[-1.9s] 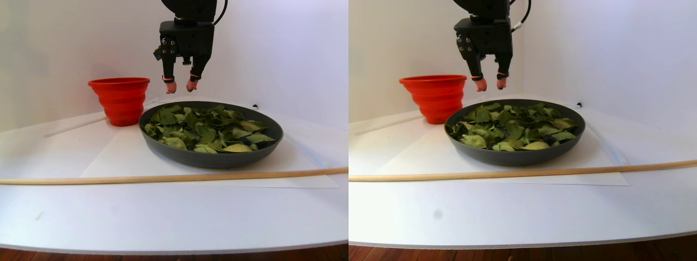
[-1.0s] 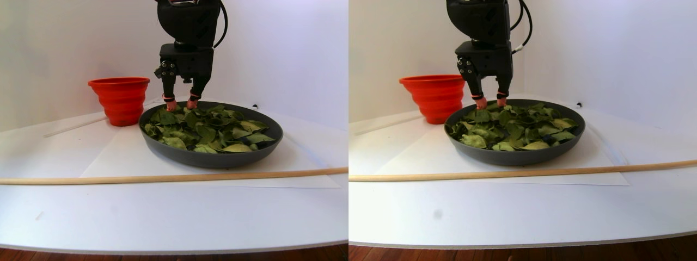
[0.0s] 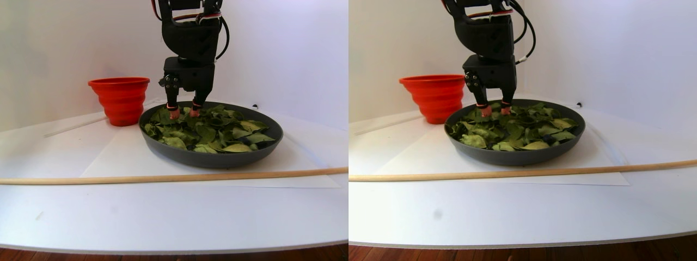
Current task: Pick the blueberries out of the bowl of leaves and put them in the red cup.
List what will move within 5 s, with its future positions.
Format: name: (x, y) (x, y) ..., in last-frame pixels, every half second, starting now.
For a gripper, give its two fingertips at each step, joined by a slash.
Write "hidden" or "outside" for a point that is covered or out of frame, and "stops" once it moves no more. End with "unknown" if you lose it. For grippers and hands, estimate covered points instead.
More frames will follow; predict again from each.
blueberry: hidden hidden (185, 124) (185, 124) (185, 124) (185, 124) (185, 123) (185, 123) (181, 110) (175, 96) (166, 85)
gripper: (175, 119)/(194, 116) (175, 121)/(194, 119) (175, 124)/(194, 123) (175, 126)/(194, 124) (177, 126)/(193, 124) (178, 126)/(193, 124) (178, 125)/(193, 123) (178, 125)/(193, 123) (174, 112)/(188, 110) (168, 98)/(182, 97) (159, 87)/(173, 86)

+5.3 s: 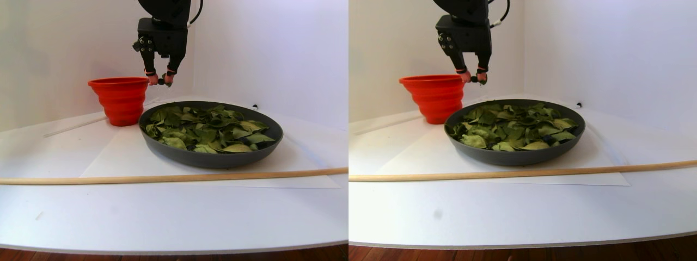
blueberry: (161, 82) (149, 74) (137, 67) (130, 63) hidden hidden hidden hidden hidden hidden hidden
gripper: (154, 84)/(168, 83) (141, 77)/(156, 76) (129, 70)/(144, 68) (119, 67)/(136, 67) (119, 72)/(138, 72) (129, 73)/(147, 73) (140, 73)/(159, 72) (153, 81)/(172, 80) (163, 84)/(183, 82) (168, 89)/(190, 87) (172, 96)/(197, 94)

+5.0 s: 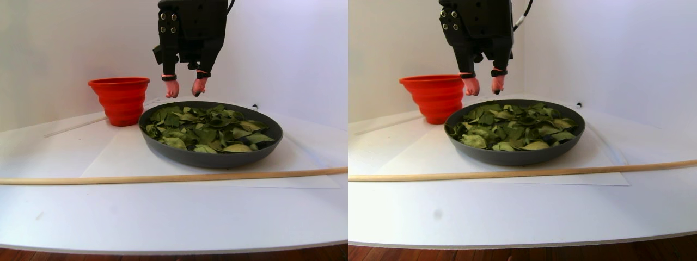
gripper: (172, 96)/(197, 94) (174, 97)/(199, 95) (179, 109)/(204, 107) (179, 121)/(205, 119) (179, 132)/(205, 130) (178, 140)/(204, 138) (180, 142)/(205, 141) (181, 145)/(206, 143) stops

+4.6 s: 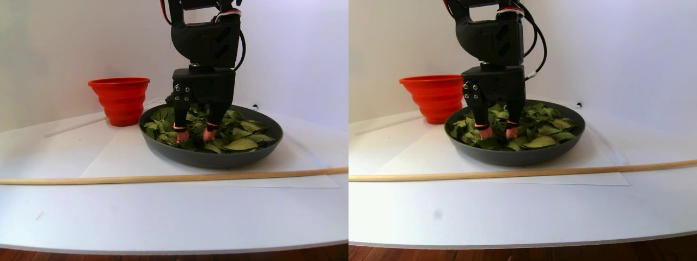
blueberry: hidden (199, 142) (199, 142) (198, 141) (194, 129) (190, 117) (186, 105) (175, 96) (164, 86) (154, 79) (145, 73)
gripper: (183, 141)/(208, 139) (186, 142)/(211, 141) (188, 142)/(210, 140) (188, 141)/(208, 140) (185, 130)/(204, 129) (181, 119)/(199, 117) (178, 108)/(195, 105) (167, 97)/(184, 96) (157, 87)/(172, 86) (147, 81)/(162, 79) (138, 75)/(153, 73)

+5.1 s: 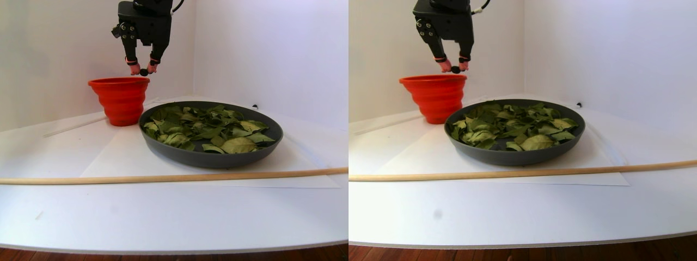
blueberry: (144, 72) (132, 67) (129, 67) hidden hidden hidden hidden hidden hidden hidden hidden
gripper: (136, 74)/(151, 72) (123, 69)/(139, 67) (120, 67)/(138, 66) (129, 69)/(147, 68) (146, 75)/(165, 74) (164, 79)/(182, 77) (181, 82)/(199, 80) (196, 86)/(214, 83) (205, 93)/(222, 90) (213, 100)/(229, 97) (214, 105)/(230, 103)

